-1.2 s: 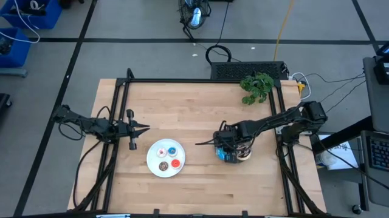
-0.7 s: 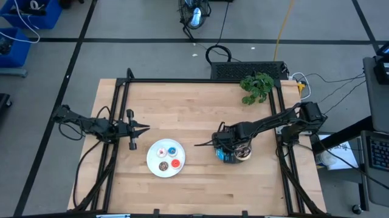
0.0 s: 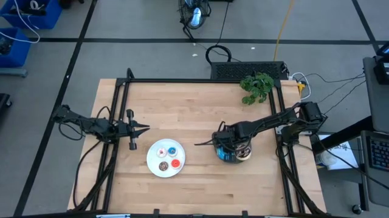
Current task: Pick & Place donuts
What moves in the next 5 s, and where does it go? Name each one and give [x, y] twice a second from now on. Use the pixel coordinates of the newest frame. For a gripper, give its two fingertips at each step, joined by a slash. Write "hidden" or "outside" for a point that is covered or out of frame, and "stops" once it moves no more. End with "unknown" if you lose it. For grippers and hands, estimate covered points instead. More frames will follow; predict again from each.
robot's left gripper: [150, 126]/[151, 128] [150, 126]/[151, 128] [150, 126]/[151, 128] [150, 126]/[151, 128] [150, 126]/[151, 128] [150, 124]/[150, 126] [149, 120]/[149, 121] [149, 117]/[149, 117] [150, 121]/[150, 121] [151, 126]/[151, 126] [151, 124]/[151, 125]
robot's right gripper: [223, 149]/[223, 148] [223, 150]/[223, 146] [226, 149]/[227, 142] [226, 147]/[227, 139] [225, 140]/[225, 134] [243, 135]/[243, 135] [257, 124]/[257, 124] [249, 128]/[249, 128] [247, 129]/[247, 129] stops

